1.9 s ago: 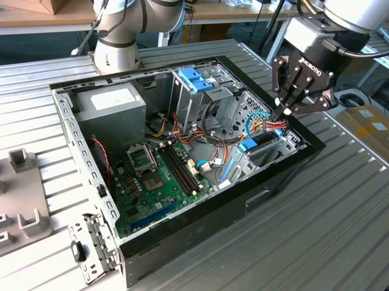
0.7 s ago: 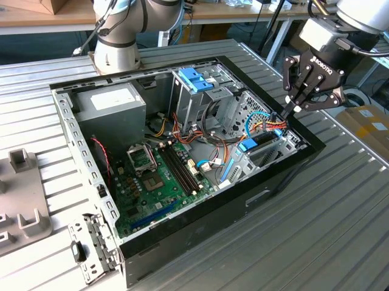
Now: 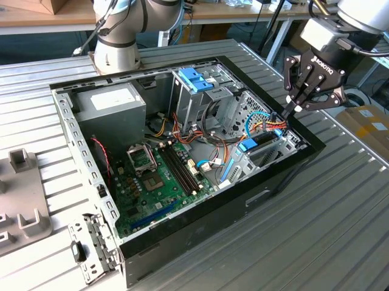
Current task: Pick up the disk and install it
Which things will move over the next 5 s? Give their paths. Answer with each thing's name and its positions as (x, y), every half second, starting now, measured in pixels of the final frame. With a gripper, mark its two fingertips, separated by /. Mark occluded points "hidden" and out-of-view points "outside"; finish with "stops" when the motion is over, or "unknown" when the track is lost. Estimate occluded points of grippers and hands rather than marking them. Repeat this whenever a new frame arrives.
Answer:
gripper: (288, 114)/(288, 114) (289, 113)/(290, 114) (290, 113)/(290, 113) (291, 113)/(291, 113) (291, 113)/(292, 113) (290, 110)/(294, 115) (288, 108)/(297, 117) stops

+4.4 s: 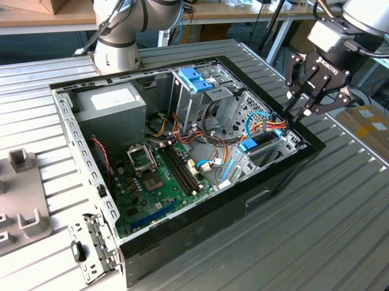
gripper: (288, 109)/(298, 118) (288, 109)/(297, 118) (288, 110)/(297, 119) (288, 111)/(297, 120) (287, 112)/(297, 120) (287, 112)/(297, 121) (287, 113)/(297, 122) stops

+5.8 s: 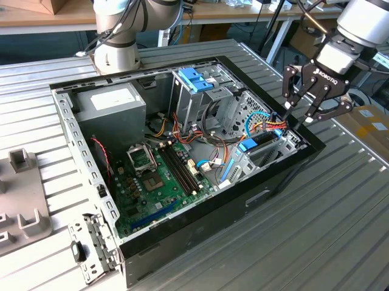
gripper: (287, 117)/(298, 124) (287, 117)/(298, 125) (286, 117)/(296, 125) (284, 118)/(294, 125) (282, 118)/(293, 125) (281, 119)/(292, 126) (282, 119)/(292, 126) (281, 119)/(292, 126) (285, 122)/(288, 124) stops

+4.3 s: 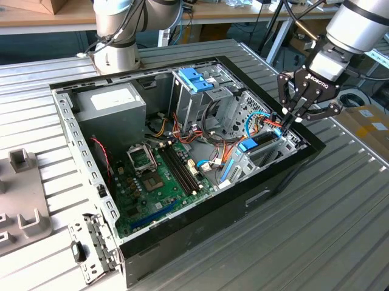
black SATA power connector with coloured wires: (282, 127) (281, 127) (280, 127) (279, 127) (276, 128) (275, 128) stops
gripper: (285, 122)/(288, 124) (285, 122)/(288, 124) (284, 123)/(287, 125) (282, 123)/(285, 125) (280, 124)/(283, 126) (279, 125)/(282, 127) stops

